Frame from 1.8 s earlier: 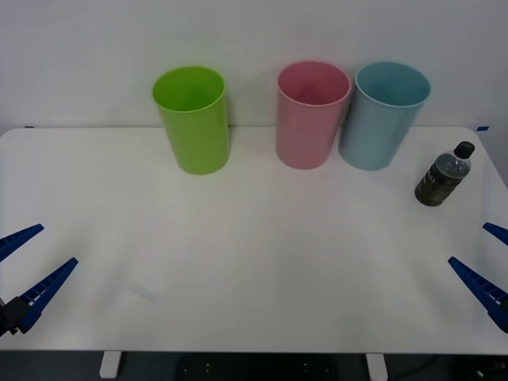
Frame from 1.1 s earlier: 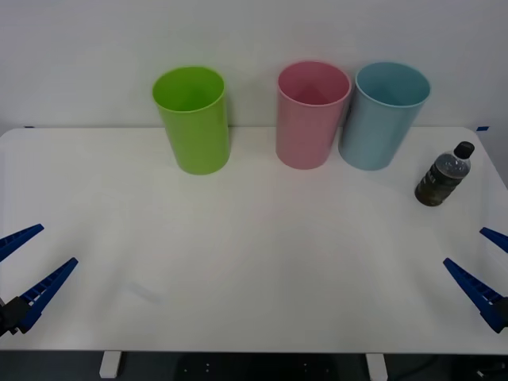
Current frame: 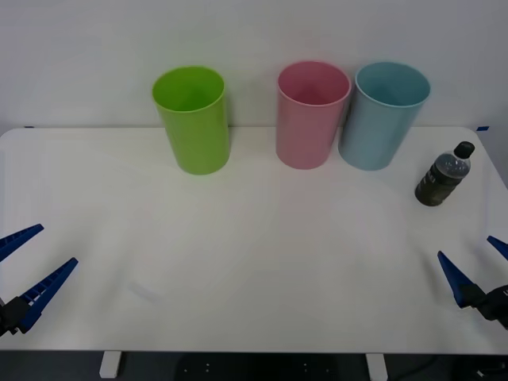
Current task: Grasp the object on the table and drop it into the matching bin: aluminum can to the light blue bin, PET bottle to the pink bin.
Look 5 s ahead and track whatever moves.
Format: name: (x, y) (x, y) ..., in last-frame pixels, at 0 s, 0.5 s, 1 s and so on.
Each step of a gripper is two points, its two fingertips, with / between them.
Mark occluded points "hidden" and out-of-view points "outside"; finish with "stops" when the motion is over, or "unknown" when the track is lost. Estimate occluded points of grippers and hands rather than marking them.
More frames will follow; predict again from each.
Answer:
PET bottle with black cap: (444, 175) (444, 175) (444, 175) (444, 175) (444, 175) (444, 175) (444, 175) (443, 175) (441, 176) (437, 174) (428, 164)
robot's right gripper: (443, 253)/(488, 240) (440, 242)/(484, 233) (427, 227)/(471, 221) (422, 209)/(466, 205) (419, 195)/(462, 193) (415, 183)/(457, 183) (415, 175)/(458, 175) (426, 175)/(446, 175) (430, 175)/(438, 175) (425, 181)/(433, 180) (408, 180)/(417, 179)

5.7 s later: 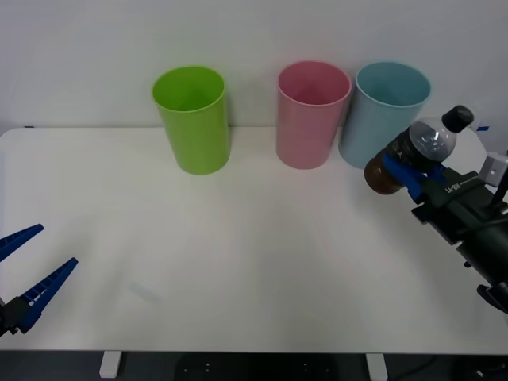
PET bottle with black cap: (416, 151) (403, 111) (383, 69) (356, 39) (332, 29) (324, 25) (305, 81) (308, 118) (312, 125) stops
robot's right gripper: (393, 146)/(401, 144) (376, 109)/(384, 105) (361, 74)/(368, 71) (338, 42)/(345, 38) (315, 36)/(322, 33) (308, 33)/(316, 30) (294, 38)/(332, 21) (304, 49)/(342, 29) (322, 89)/(358, 62) (340, 141)/(375, 108) (359, 203)/(396, 163)

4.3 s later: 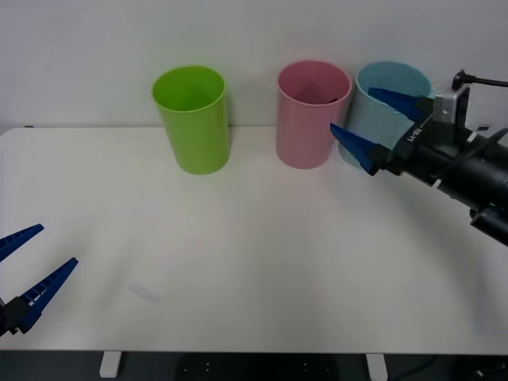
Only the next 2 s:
robot's right gripper: (334, 124)/(369, 92) (352, 181)/(388, 144) (374, 240)/(409, 196) (391, 275)/(418, 223) (394, 298)/(417, 242)

